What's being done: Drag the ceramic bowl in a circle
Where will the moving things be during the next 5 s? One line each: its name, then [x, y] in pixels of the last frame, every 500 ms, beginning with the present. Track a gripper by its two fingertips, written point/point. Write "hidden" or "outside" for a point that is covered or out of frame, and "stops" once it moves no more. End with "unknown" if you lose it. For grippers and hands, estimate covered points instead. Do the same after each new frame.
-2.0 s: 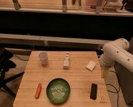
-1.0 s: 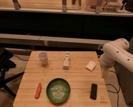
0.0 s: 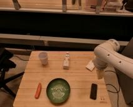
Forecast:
robot's right gripper: [99, 79]/[93, 64] [98, 80]/[90, 65] [96, 81]/[87, 67] [92, 81]/[82, 68] [89, 81]/[78, 69] [87, 82]/[75, 71] [85, 82]/[72, 72] [84, 83]/[70, 74] [83, 83]/[69, 75] [81, 84]/[67, 77] [80, 84]/[65, 78]

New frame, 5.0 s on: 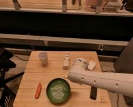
robot's right gripper: [80, 84]/[65, 78] [79, 84]/[64, 78] [78, 83]/[63, 79] [77, 83]/[62, 80] [76, 84]/[61, 81] [76, 85]/[62, 82] [76, 87]/[62, 84] [77, 88]/[63, 85] [77, 89]/[63, 87] stops

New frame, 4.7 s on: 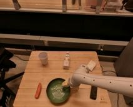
green ceramic bowl: [58, 91] [58, 91] [58, 91] [58, 90] [56, 86] [56, 84] [57, 84] [60, 83] [62, 83] [62, 83] [68, 82]
robot's right gripper: [76, 89]/[63, 87] [76, 89]/[63, 87] [74, 89]/[64, 87] [70, 88]/[68, 88] [67, 86]/[66, 86] [67, 85]/[66, 85] [68, 84]/[67, 84] [70, 83]/[69, 83] [74, 84]/[74, 84] [73, 83]/[72, 83] [79, 83]/[78, 83]

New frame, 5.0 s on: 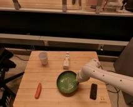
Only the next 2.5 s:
green ceramic bowl: [68, 82] [68, 83] [67, 83] [65, 83] [66, 83] [68, 83]
robot's right gripper: [79, 83]/[78, 83] [76, 82]/[75, 82] [77, 82]/[76, 82] [76, 82]/[75, 82] [77, 81]/[74, 82] [79, 81]/[76, 82]

